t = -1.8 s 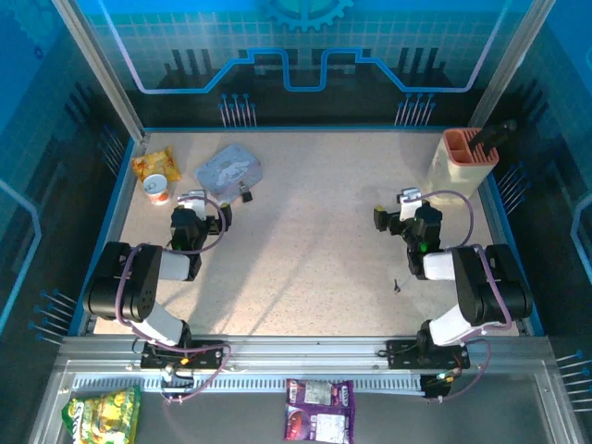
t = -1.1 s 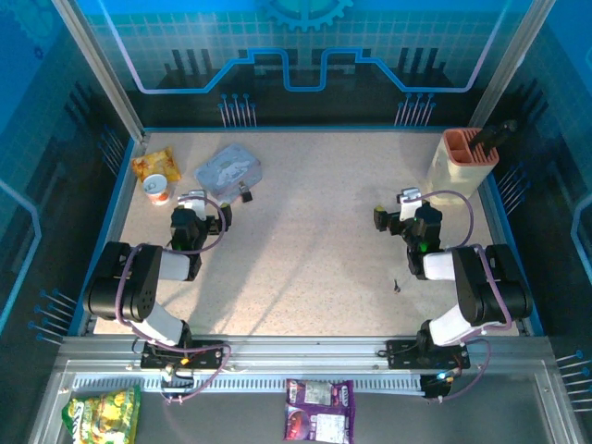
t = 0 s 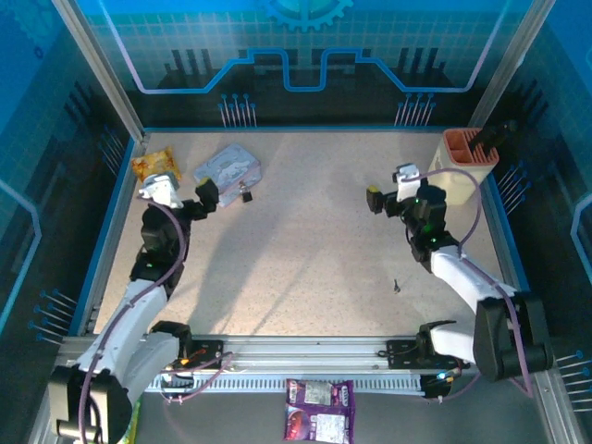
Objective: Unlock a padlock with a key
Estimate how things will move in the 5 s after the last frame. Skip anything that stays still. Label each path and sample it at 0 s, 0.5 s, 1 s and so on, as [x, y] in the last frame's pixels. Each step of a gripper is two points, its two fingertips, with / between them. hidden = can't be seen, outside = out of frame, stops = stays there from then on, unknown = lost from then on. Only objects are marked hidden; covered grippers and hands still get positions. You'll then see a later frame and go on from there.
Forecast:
small metal key: [397, 286] [397, 286] [397, 286] hidden hidden hidden hidden hidden [339, 230] [323, 226] [313, 227]
robot's left gripper: [169, 186]/[202, 177] [191, 223]/[217, 209] [236, 235]/[262, 233] [240, 239]/[267, 240] [242, 237]/[268, 239] [241, 237]/[268, 239] [241, 237]/[268, 239] [242, 237]/[269, 239] [268, 224]/[289, 224] [292, 215]/[308, 218] [304, 219]/[315, 222]
robot's right gripper: [376, 183]/[409, 177] [386, 198]/[416, 207] [380, 242]/[411, 252] [392, 273]/[414, 286] [394, 284]/[405, 291] [394, 286]/[402, 290] [396, 285]/[397, 285] [383, 267]/[384, 267] [349, 236]/[350, 236] [327, 227]/[328, 227] [316, 230]/[317, 230]

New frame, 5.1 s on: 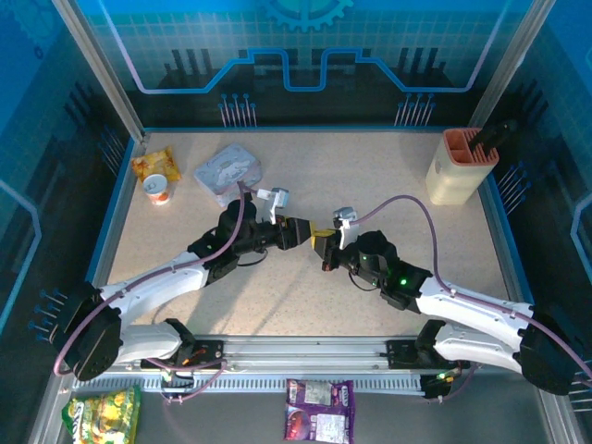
small metal key: [312, 228] [312, 227] [310, 226] [307, 225] [307, 223] [307, 223] [307, 223] [308, 222] [308, 221] [312, 219] [326, 219]
robot's left gripper: [305, 219]/[314, 222] [307, 220]/[312, 221] [309, 221]/[310, 221] [299, 217]/[299, 217] [304, 214]/[304, 214] [304, 215]/[304, 215] [306, 215]/[306, 215] [307, 215]/[307, 215] [307, 213]/[307, 213] [300, 211]/[308, 213] [249, 203]/[269, 201]
robot's right gripper: [315, 230]/[316, 230] [317, 229]/[317, 229] [317, 229]/[317, 229] [328, 213]/[335, 212] [315, 215]/[318, 216] [312, 217]/[313, 216] [309, 219]/[310, 218] [310, 220]/[311, 220] [310, 218]/[311, 218] [314, 218]/[315, 218] [331, 219]/[331, 219]

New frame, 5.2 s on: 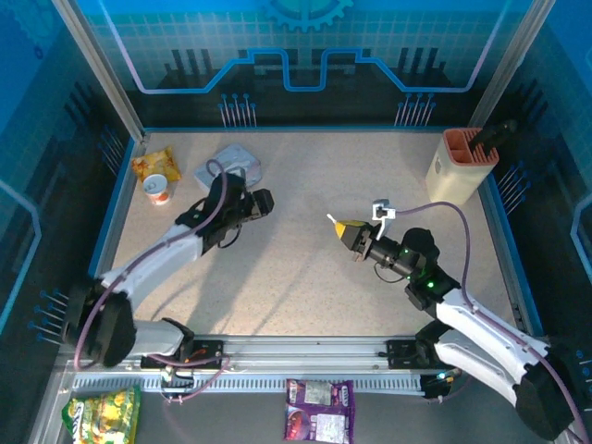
small metal key: [333, 220] [347, 229] [353, 238] [354, 242] [355, 243] [361, 244] [365, 249] [369, 255] [372, 258] [371, 254] [369, 253]
light blue tin box: [228, 175] [228, 175] [228, 175] [228, 175] [228, 175] [232, 175] [259, 193] [285, 211] [306, 226] stops
robot's left gripper: [244, 201]/[266, 196] [243, 197]/[267, 192] [237, 196]/[258, 188] [238, 194]/[255, 187] [240, 193]/[250, 189] [246, 195]/[255, 192] [276, 221]/[285, 220] [305, 244]/[314, 246] [298, 250]/[321, 255] [298, 253]/[316, 258] [299, 255]/[316, 257]
robot's right gripper: [341, 220]/[341, 220] [354, 230]/[354, 229] [359, 237]/[360, 237] [359, 241]/[360, 241] [359, 242]/[360, 241] [367, 245]/[368, 244] [378, 253]/[378, 253] [380, 260]/[380, 260] [377, 258]/[378, 259] [375, 255]/[376, 255] [374, 254]/[374, 254]

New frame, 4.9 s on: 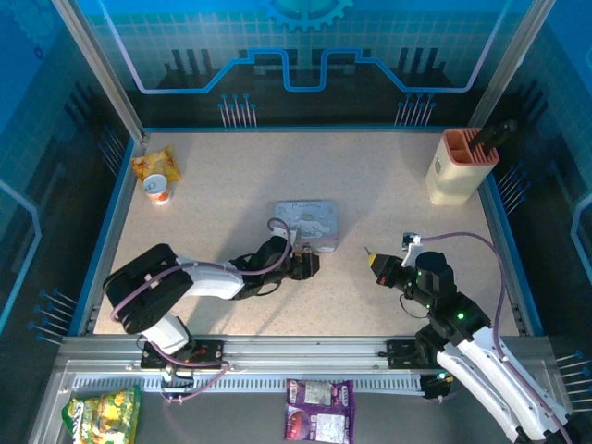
small metal key: [369, 253] [368, 254] [368, 255] [366, 258] [361, 261] [357, 261] [353, 258] [354, 256] [353, 258] [350, 255] [345, 249]
small dark padlock: [307, 252] hidden hidden hidden hidden hidden [317, 230] hidden hidden hidden hidden
light blue tin box: [306, 226] [309, 222] [311, 212] [305, 202] [304, 203] [311, 207] [313, 207] [313, 207] [312, 204] [315, 205] [319, 206]
robot's left gripper: [300, 255]/[317, 257] [309, 246]/[321, 246] [319, 236]/[326, 236] [294, 218]/[299, 217] [303, 229]/[308, 228] [317, 234]/[321, 232] [313, 239]/[320, 236] [311, 235]/[323, 232] [319, 229]/[324, 227] [319, 230]/[323, 229] [326, 232]/[329, 231]
robot's right gripper: [374, 254]/[374, 254] [373, 255]/[374, 255] [374, 256]/[374, 256] [371, 258]/[372, 259] [368, 262]/[368, 262] [360, 260]/[361, 260] [357, 258]/[358, 258] [358, 256]/[359, 257] [358, 258]/[358, 258] [358, 260]/[359, 260] [350, 253]/[350, 253]

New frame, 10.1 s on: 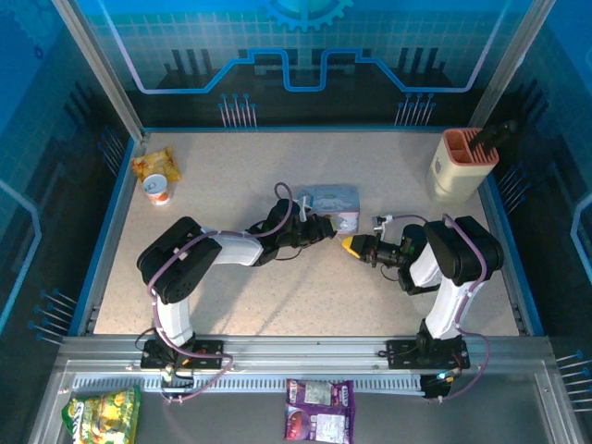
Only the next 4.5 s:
light blue tin box: [327, 208] [328, 208] [331, 208] [333, 208] [332, 206] [331, 204] [327, 201] [327, 201] [334, 210] [338, 216]
robot's left gripper: [333, 225]/[335, 224] [334, 226]/[336, 225] [335, 224]/[337, 223] [337, 223]/[338, 222] [337, 222]/[338, 221] [337, 220]/[339, 219] [336, 217]/[338, 216] [335, 217]/[337, 216] [338, 230]/[341, 229] [340, 238]/[345, 236]
robot's right gripper: [343, 240]/[344, 240] [343, 240]/[343, 240] [344, 238]/[344, 238] [345, 235]/[345, 236] [344, 235]/[344, 235] [344, 232]/[344, 232] [343, 228]/[343, 228] [345, 225]/[345, 226] [347, 239]/[347, 239] [349, 244]/[349, 245]

